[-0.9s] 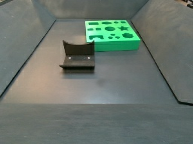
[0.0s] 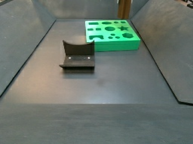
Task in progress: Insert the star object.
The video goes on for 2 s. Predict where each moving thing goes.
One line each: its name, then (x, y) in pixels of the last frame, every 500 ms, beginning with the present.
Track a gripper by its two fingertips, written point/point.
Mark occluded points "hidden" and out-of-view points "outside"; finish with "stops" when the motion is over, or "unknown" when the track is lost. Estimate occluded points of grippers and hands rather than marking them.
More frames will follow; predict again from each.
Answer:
brown star-shaped peg: (124, 6) (121, 16) (122, 18) (122, 19) (123, 20)
robot gripper: (118, 3)/(131, 3) (115, 14)/(128, 14) (115, 16)/(128, 16) (116, 17)/(129, 17) (117, 18)/(130, 18)

